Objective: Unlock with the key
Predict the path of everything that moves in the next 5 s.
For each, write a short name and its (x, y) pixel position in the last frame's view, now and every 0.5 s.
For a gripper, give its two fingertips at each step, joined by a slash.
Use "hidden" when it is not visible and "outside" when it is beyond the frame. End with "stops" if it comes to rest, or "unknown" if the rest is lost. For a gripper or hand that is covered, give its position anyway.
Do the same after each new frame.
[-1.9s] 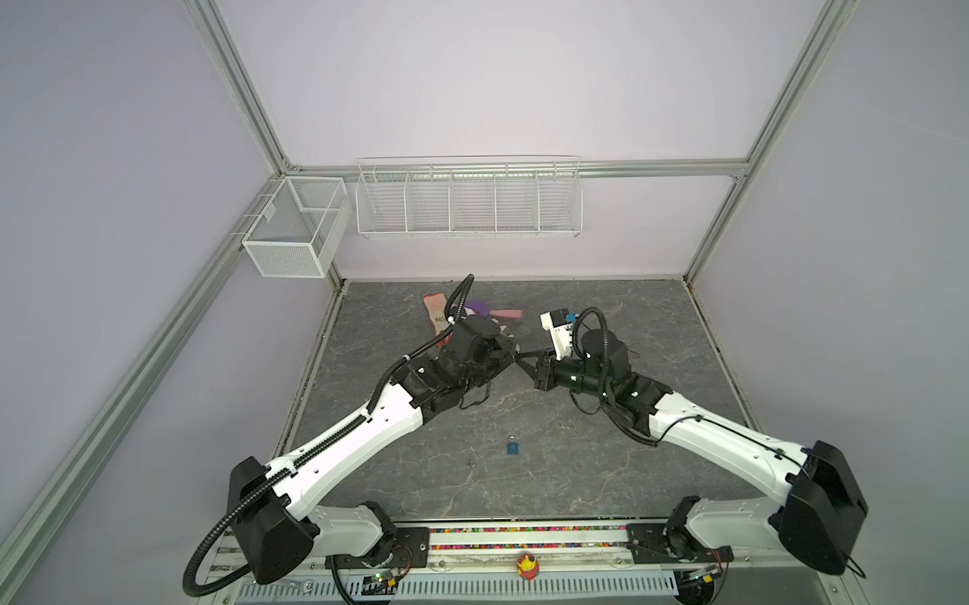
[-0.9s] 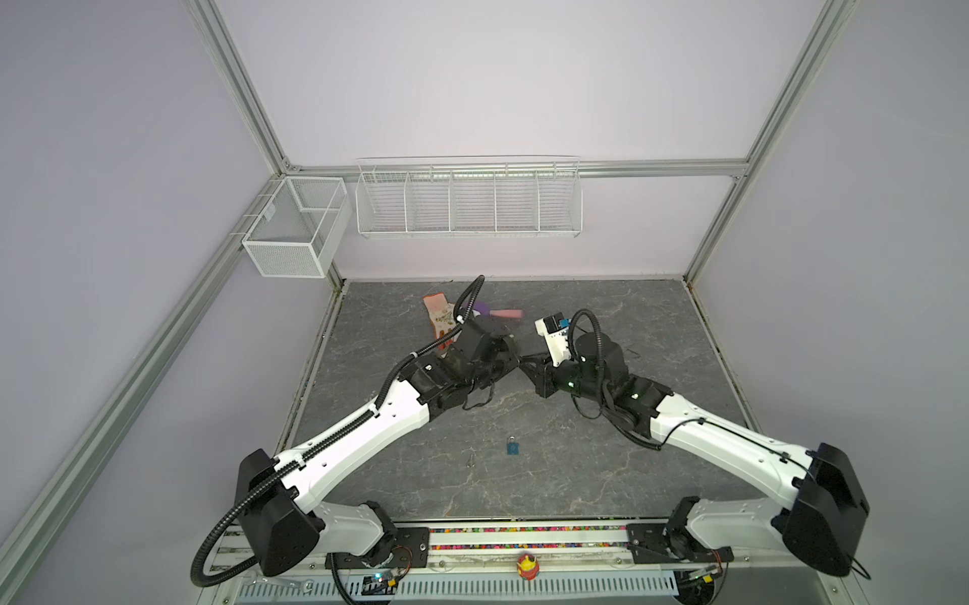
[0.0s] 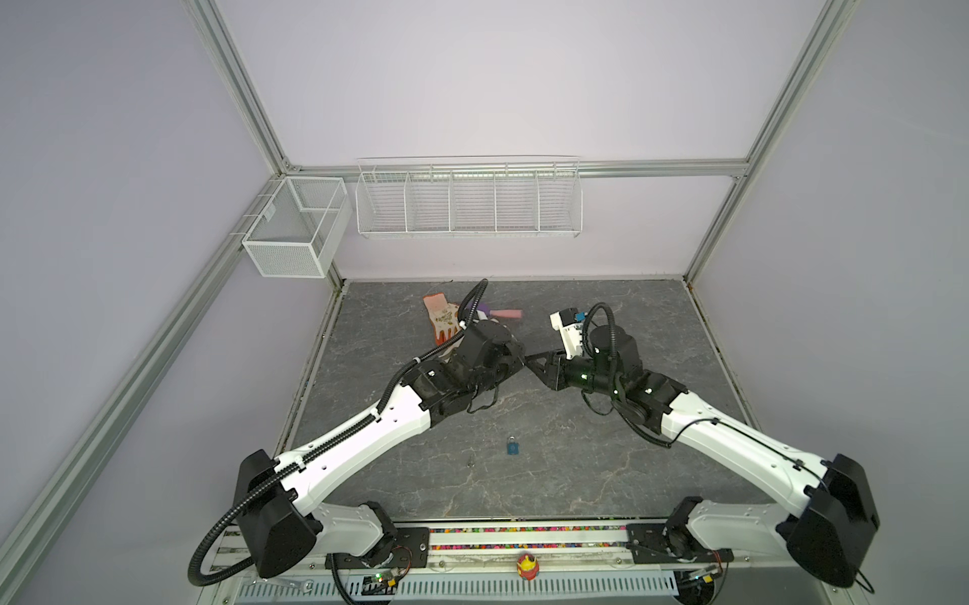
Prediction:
robot's left gripper: (515, 353)/(522, 348) (515, 352)/(522, 347) (511, 351)/(517, 346) (509, 347)/(515, 342) (510, 351)/(516, 345) (509, 348)/(515, 342) (507, 356)/(513, 352) (493, 381)/(501, 383) (502, 382)/(509, 387) stops

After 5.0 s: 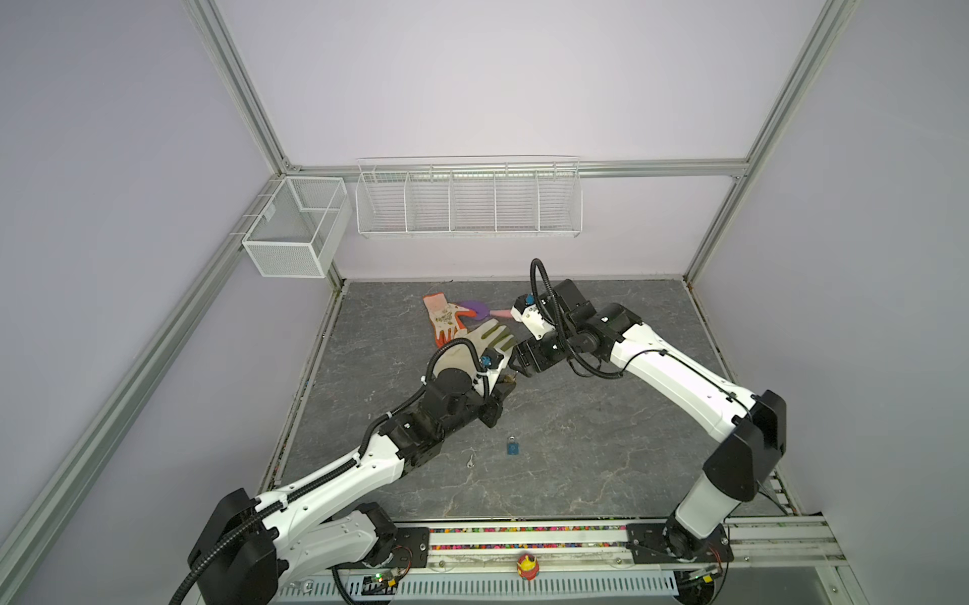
small brass padlock: (510, 377) (512, 377) (525, 368) (545, 369) hidden hidden hidden (536, 383) stops
robot's left gripper: (506, 378)/(512, 384) (507, 378)/(514, 383) (513, 376)/(520, 380) (536, 378)/(544, 379) (538, 382)/(545, 382) (534, 384)/(541, 383) (530, 384)/(547, 383) (507, 375)/(525, 371) (437, 387)/(455, 379) (393, 410)/(415, 399) (391, 420)/(412, 408)
robot's right gripper: (510, 365)/(534, 352) (519, 370)/(543, 358) (547, 368)/(574, 359) (579, 343)/(612, 339) (587, 328)/(620, 328) (584, 324)/(615, 324) (578, 323)/(609, 324) (574, 331)/(605, 330) (512, 396)/(542, 382) (468, 462)/(498, 439) (464, 469)/(492, 445)

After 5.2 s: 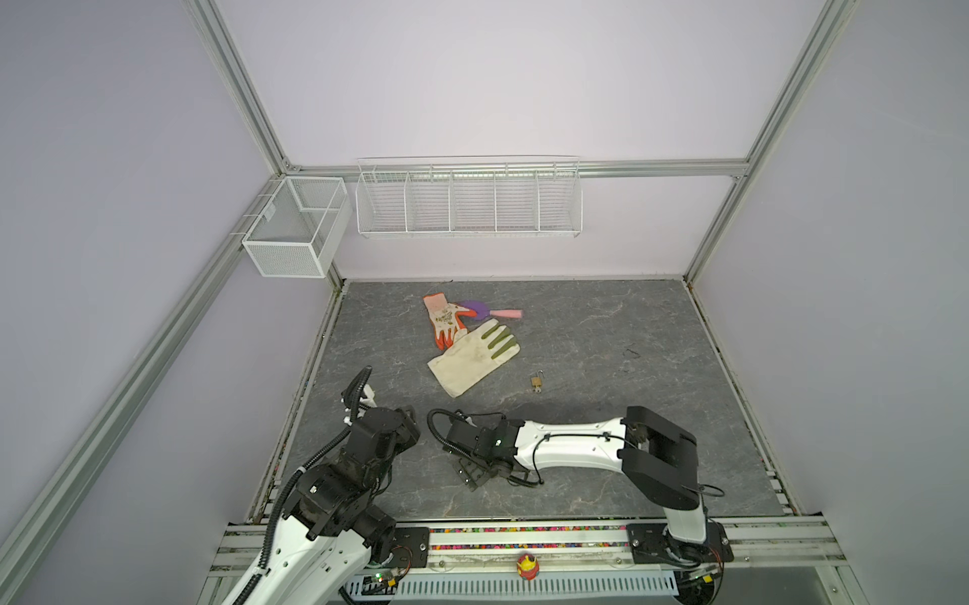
robot's right gripper: (466, 471)/(494, 446) (473, 462)/(499, 436) (474, 469)/(495, 437) (473, 472)/(480, 451) (467, 474)/(472, 456) (464, 466)/(474, 447) (471, 465)/(482, 444) (484, 454)/(495, 437) (475, 440)/(486, 430) stops

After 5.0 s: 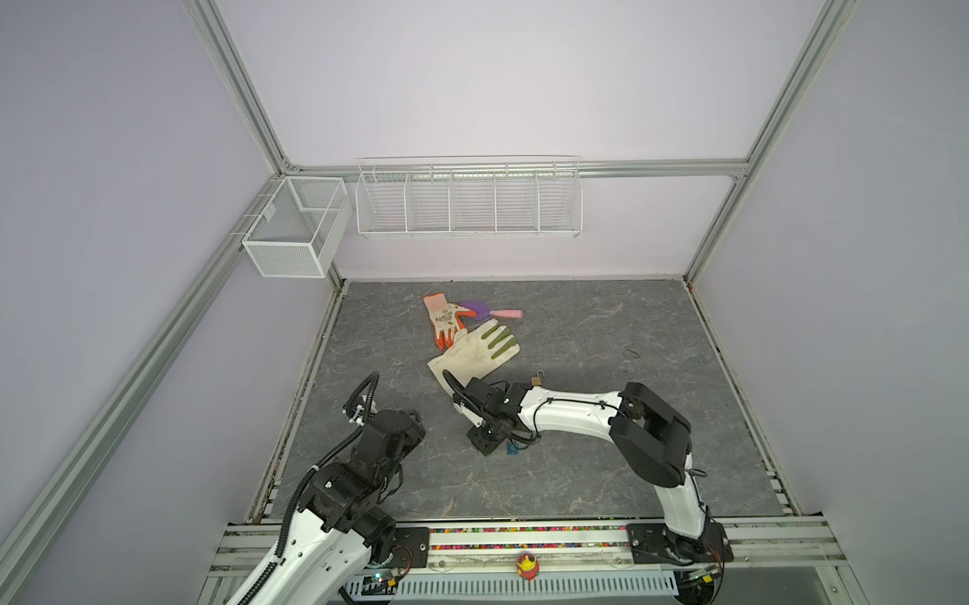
robot's left gripper: (400, 430)/(416, 414) (401, 429)/(418, 412) (401, 429)/(418, 412) (402, 430)/(419, 413) (404, 431)/(420, 414) (411, 430)/(426, 412) (436, 424)/(447, 409) (460, 409)/(468, 398) (467, 404)/(472, 397) stops
robot's right gripper: (478, 443)/(484, 437) (477, 439)/(484, 433) (474, 437)/(480, 431) (474, 440)/(479, 435) (478, 442)/(480, 441) (480, 434)/(482, 433) (480, 420)/(482, 419) (478, 406)/(479, 406) stops

